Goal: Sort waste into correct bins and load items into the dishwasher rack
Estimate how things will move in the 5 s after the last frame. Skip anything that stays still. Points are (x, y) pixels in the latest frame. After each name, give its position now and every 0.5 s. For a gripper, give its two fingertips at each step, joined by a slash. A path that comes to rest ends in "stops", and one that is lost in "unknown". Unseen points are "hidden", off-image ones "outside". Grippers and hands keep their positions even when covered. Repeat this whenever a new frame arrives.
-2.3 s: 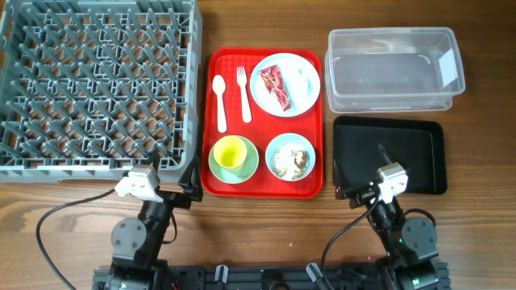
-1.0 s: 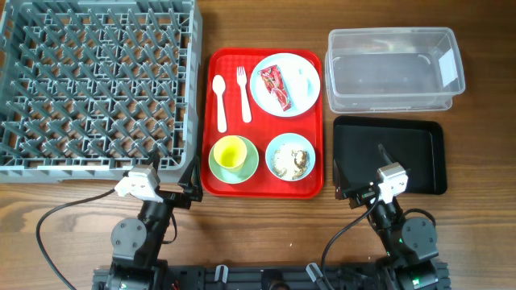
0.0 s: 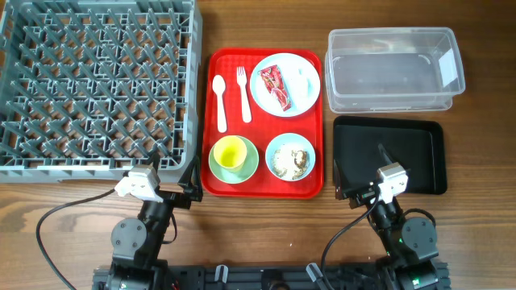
light blue bowl: (290, 157) (290, 157) (290, 157) (290, 157) (290, 157) (290, 157) (290, 157) (290, 157) (292, 157) (297, 156) (301, 154)
rice and food scraps: (290, 161) (290, 161) (290, 161) (290, 161) (290, 161) (290, 161) (290, 161) (290, 161) (292, 161) (297, 160) (301, 158)
robot's left gripper: (157, 154)/(195, 157) (157, 154)/(195, 157) (157, 154)/(195, 157) (157, 154)/(195, 157) (157, 154)/(195, 157) (160, 142)/(199, 157) (160, 119)/(200, 127) (174, 123)/(213, 117) (144, 136)/(189, 131) (141, 148)/(186, 141) (140, 148)/(185, 141)
robot's right gripper: (336, 160)/(378, 145) (336, 160)/(378, 145) (336, 160)/(378, 145) (336, 160)/(378, 145) (336, 160)/(378, 145) (330, 166)/(367, 145) (332, 137)/(374, 122) (297, 135)/(321, 135) (264, 161)/(281, 160) (265, 159)/(273, 159) (277, 156)/(278, 156)

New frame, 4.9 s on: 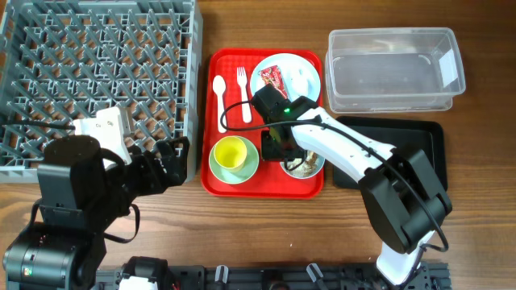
light blue bowl: (302, 155) (314, 145) (344, 140) (353, 139) (357, 137) (358, 141) (340, 149) (320, 145) (341, 131) (354, 129) (322, 139)
rice and food scraps: (302, 160) (316, 150) (352, 148) (363, 165) (361, 166) (362, 165) (362, 164) (362, 162) stops
robot's right gripper: (277, 156)/(278, 156) (283, 130)/(284, 130) (341, 131)/(341, 131) (355, 130)/(355, 130) (363, 128)/(363, 128) (364, 131)/(364, 131) (333, 148)/(333, 148) (289, 152)/(289, 152) (366, 109)/(366, 109) (376, 117)/(376, 117) (290, 154)/(290, 154)

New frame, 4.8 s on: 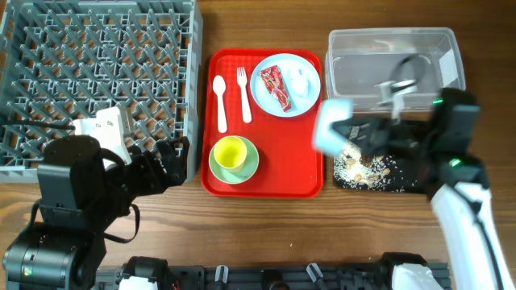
light blue bowl: (333, 127) (306, 157) (289, 150) stops
red wrapper: (275, 87) (275, 87) (275, 87) (275, 87) (275, 87) (277, 79) (294, 46) (353, 75) hidden (360, 79) (363, 79)
robot's right gripper: (325, 129)/(325, 129) (284, 158)/(285, 158) (267, 155)/(291, 150) (259, 104)/(282, 99) (272, 90)/(290, 86) (281, 97)/(281, 97) (325, 45)/(326, 45) (346, 60)/(372, 60) (279, 73)/(300, 66) (289, 86)/(300, 83) (301, 64)/(302, 64)

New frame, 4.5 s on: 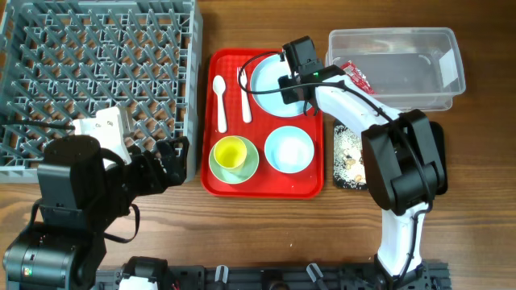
yellow cup: (231, 153) (231, 153) (231, 153) (231, 153) (231, 153) (231, 153) (240, 139) (256, 116) (262, 115) (244, 128) (234, 139)
robot's left gripper: (140, 148)/(185, 141) (140, 148)/(185, 141) (140, 148)/(185, 141) (140, 148)/(185, 141) (140, 148)/(185, 141) (142, 168)/(187, 159) (140, 180)/(185, 170) (154, 158)/(196, 151) (199, 118)/(200, 100) (227, 132)/(222, 125) (228, 144)/(225, 148)
robot's right gripper: (289, 86)/(300, 83) (301, 64)/(302, 64) (352, 60)/(376, 63) (290, 100)/(310, 95) (270, 125)/(292, 121) (234, 157)/(249, 154) (243, 153)/(243, 153) (269, 118)/(269, 118) (283, 113)/(283, 113) (263, 118)/(263, 118) (251, 128)/(251, 127)

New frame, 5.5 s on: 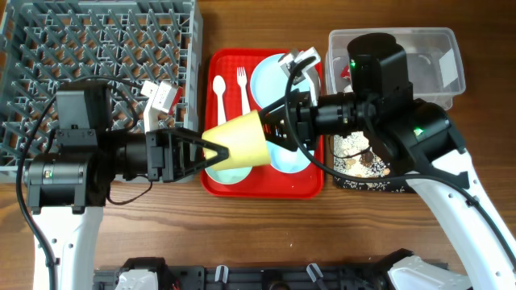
yellow cup: (237, 142) (209, 133) (165, 138) (161, 145) (163, 152) stops
robot's left gripper: (227, 147)/(225, 153) (202, 142)/(218, 141) (136, 148)/(158, 138) (137, 152)/(173, 134) (131, 140)/(170, 121) (109, 152)/(157, 138) (104, 158)/(154, 145) stops
robot's right gripper: (249, 128)/(257, 117) (282, 115)/(296, 106) (300, 141)/(316, 133) (301, 142)/(319, 134) (304, 143)/(322, 136) (303, 151)/(322, 149) (269, 151)/(291, 146) (242, 151)/(276, 142) (320, 161)/(364, 115) (345, 162)/(391, 141) (340, 160)/(382, 143)

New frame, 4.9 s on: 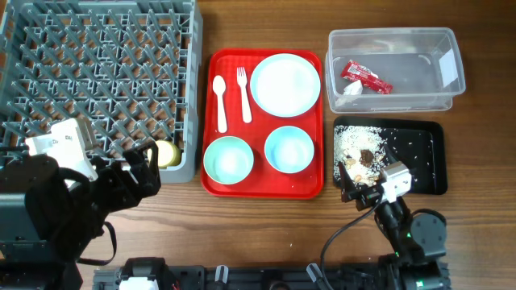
light blue bowl: (289, 149) (289, 149) (289, 149) (289, 149) (289, 149) (289, 149) (288, 149) (278, 143) hidden (148, 56) (131, 50)
robot's left gripper: (104, 158)/(154, 145) (104, 158)/(154, 145) (125, 151)/(169, 139) (202, 146)/(242, 143) (222, 157)/(244, 154) (255, 150)/(276, 148) (260, 152)/(266, 152) (260, 152)/(260, 152) (209, 99)/(209, 99) (139, 63)/(139, 63) (124, 56)/(124, 56)

